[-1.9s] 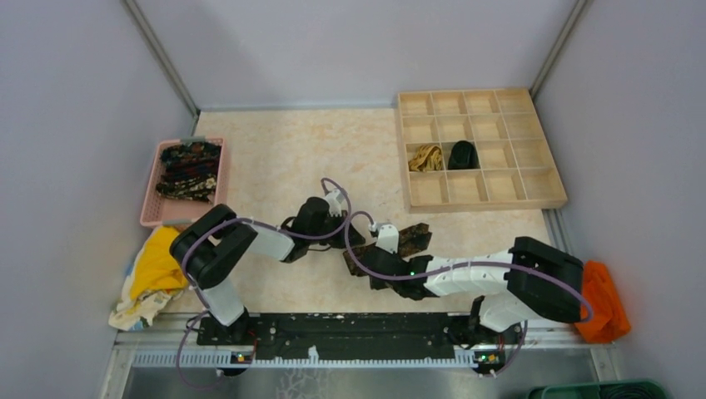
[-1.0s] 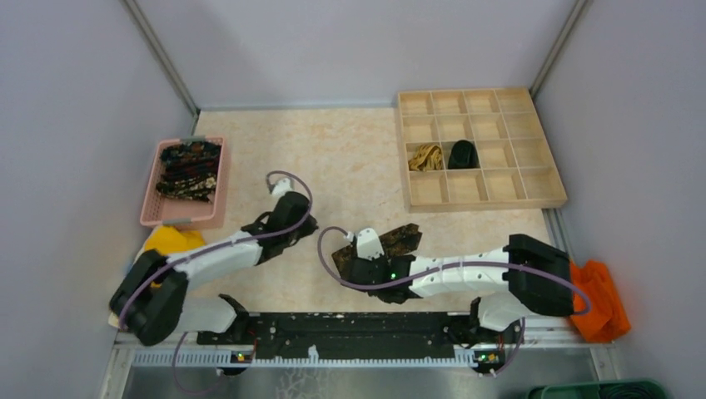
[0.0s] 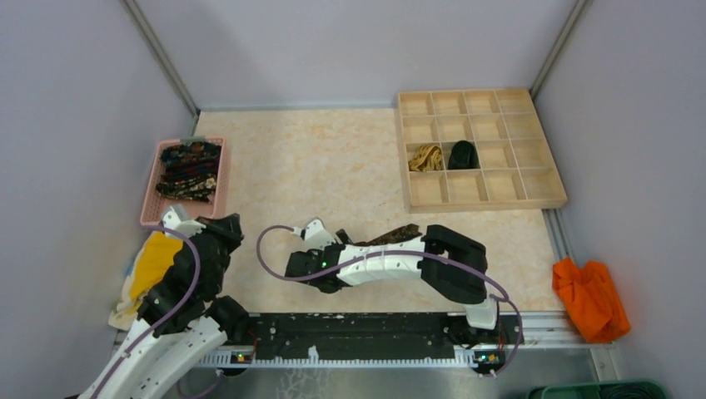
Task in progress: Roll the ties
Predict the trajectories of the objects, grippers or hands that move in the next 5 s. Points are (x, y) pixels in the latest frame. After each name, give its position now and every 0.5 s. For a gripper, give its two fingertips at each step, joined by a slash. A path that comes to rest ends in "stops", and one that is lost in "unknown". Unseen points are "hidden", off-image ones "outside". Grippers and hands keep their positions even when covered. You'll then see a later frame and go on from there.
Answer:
dark brown patterned tie: (377, 245) (378, 244) (382, 242) (359, 252) (353, 257) (348, 262) (343, 266) (346, 264) (349, 260) stops
robot's left gripper: (236, 214)/(236, 214) (238, 212)/(238, 212) (242, 211)/(242, 211) (246, 207)/(246, 207) (272, 201)/(272, 201) (284, 198)/(284, 198) (290, 198)/(290, 198) (299, 201)/(299, 201) (312, 211)/(312, 211) (325, 222)/(325, 222) (333, 224)/(333, 224)
robot's right gripper: (334, 266)/(355, 252) (344, 266)/(365, 255) (351, 258)/(362, 252) (320, 275)/(329, 270) (324, 280)/(331, 277) (332, 270)/(338, 269) (334, 270)/(346, 268) (338, 267)/(354, 263) (352, 259)/(371, 254) (358, 260)/(373, 254) (367, 287)/(368, 287)

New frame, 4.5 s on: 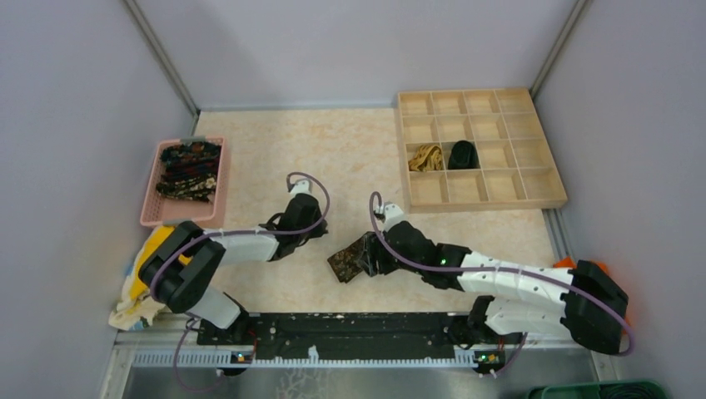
dark brown patterned tie: (351, 259) (351, 259) (347, 257) (342, 255) (347, 251) (352, 246) (353, 246) (353, 246) (357, 243) (363, 240) (363, 240)
robot's left gripper: (326, 222)/(326, 222) (333, 224)/(333, 224) (341, 239)/(341, 239) (336, 239)/(336, 239) (283, 210)/(283, 210) (239, 219)/(239, 219) (235, 222)/(235, 222) (232, 222)/(232, 222) stops
robot's right gripper: (359, 261)/(372, 256) (366, 287)/(366, 286) (350, 276)/(351, 276) (346, 271)/(346, 271) (352, 267)/(362, 261) (335, 275)/(352, 256) (328, 274)/(344, 254) (326, 273)/(345, 251) (337, 266)/(357, 246) (341, 262)/(363, 242) (325, 268)/(349, 246)

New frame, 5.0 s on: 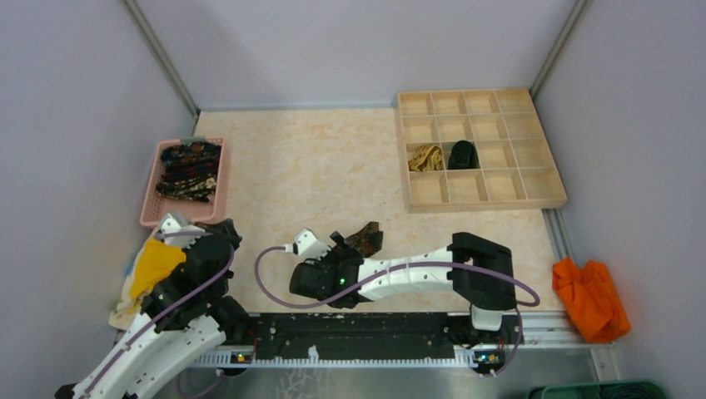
dark brown patterned tie: (363, 240) (363, 240) hidden hidden (340, 254) (345, 251) (349, 243) (350, 241) (350, 240) (345, 244) (335, 252)
robot's left gripper: (229, 220)/(229, 220) (230, 220)/(230, 220) (232, 219)/(232, 219) (238, 209)/(238, 209) (268, 199)/(268, 199) (300, 207)/(300, 207) (322, 210)/(322, 210) (331, 213)/(331, 213) (343, 219)/(343, 219) (345, 206)/(345, 206) (329, 199)/(329, 199)
robot's right gripper: (326, 268)/(349, 247) (339, 260)/(361, 241) (340, 253)/(357, 240) (325, 255)/(340, 249) (333, 254)/(343, 255) (339, 247)/(351, 249) (345, 239)/(351, 244) (343, 238)/(349, 246) (343, 228)/(355, 235) (340, 232)/(350, 239) (329, 241)/(338, 253)

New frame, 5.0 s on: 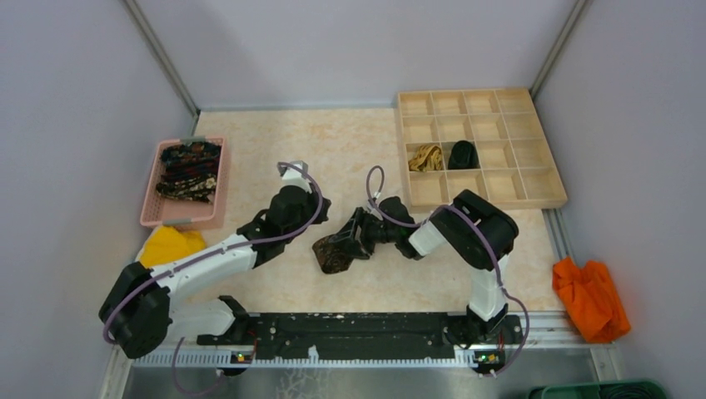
dark brown patterned tie: (334, 252) (333, 250) (329, 253) (329, 255) (329, 256) (333, 253) (343, 245) (353, 239) (362, 233) (362, 233) (355, 237)
robot's left gripper: (329, 201)/(329, 201) (332, 214)/(332, 214) (317, 223)/(317, 223) (290, 258)/(290, 258) (290, 263)/(290, 263) (305, 260)/(305, 260) (330, 240)/(330, 240) (343, 236)/(343, 236) (349, 231)/(349, 231) (355, 227)/(355, 227) (355, 226)/(355, 226)
robot's right gripper: (330, 241)/(339, 252) (332, 229)/(345, 236) (351, 229)/(366, 230) (342, 244)/(348, 241) (330, 255)/(336, 252) (337, 249)/(343, 246) (346, 241)/(352, 239) (364, 230)/(371, 228) (378, 221)/(384, 221) (377, 225)/(381, 224) (370, 236)/(374, 236)

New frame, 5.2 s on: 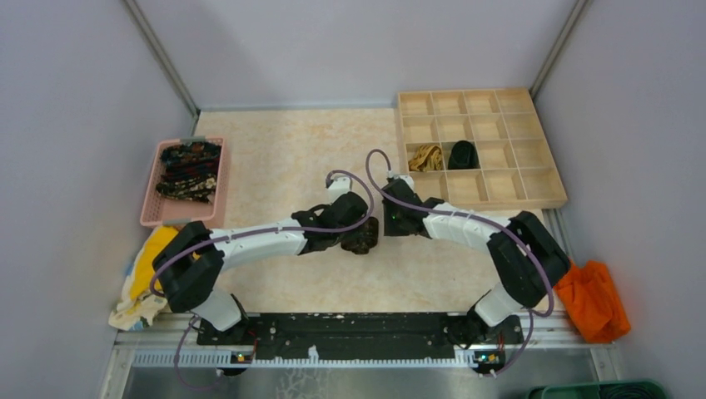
dark brown patterned tie: (360, 236) (362, 241) (363, 242) (363, 242) (363, 242) (365, 242) (369, 244) stops
robot's left gripper: (356, 226)/(356, 226) (364, 234)/(364, 234) (351, 218)/(351, 218) (371, 288)/(371, 288) (354, 273)/(354, 273) (354, 255)/(354, 255) (347, 249)/(347, 249) (357, 269)/(357, 269) (369, 265)/(369, 265) (357, 263)/(357, 263) (357, 264)/(357, 264)
robot's right gripper: (385, 230)/(391, 230) (388, 219)/(393, 218) (372, 203)/(377, 202) (362, 204)/(367, 203) (361, 214)/(364, 213) (363, 219)/(366, 218) (382, 238)/(385, 237) (398, 230)/(401, 230) (379, 246)/(381, 246) (388, 246)/(391, 245) (393, 231)/(399, 230)

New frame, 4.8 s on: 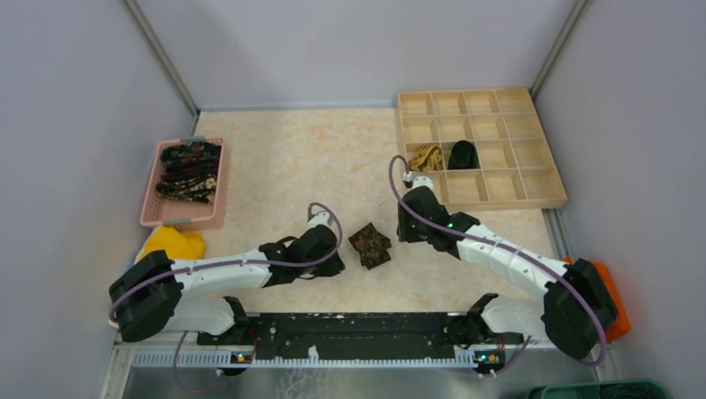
dark brown patterned tie: (371, 246) (374, 247) (367, 248) (359, 250) (359, 250) (359, 250) (358, 251) (357, 257) (355, 261) (352, 266) (351, 267)
robot's left gripper: (344, 266)/(344, 266) (376, 276)/(376, 276) (370, 271)/(370, 271) (349, 267)/(349, 267) (340, 239)/(340, 239) (332, 246)/(332, 246) (336, 253)/(336, 253) (341, 260)/(341, 260) (345, 263)/(345, 263) (343, 267)/(343, 267) (335, 268)/(335, 268)
robot's right gripper: (398, 231)/(406, 230) (398, 243)/(399, 243) (378, 260)/(378, 260) (382, 258)/(385, 257) (371, 235)/(396, 230) (361, 226)/(381, 224) (359, 243)/(373, 242) (353, 260)/(366, 257) (346, 267)/(357, 264) (344, 269)/(349, 268) (342, 267)/(345, 267)

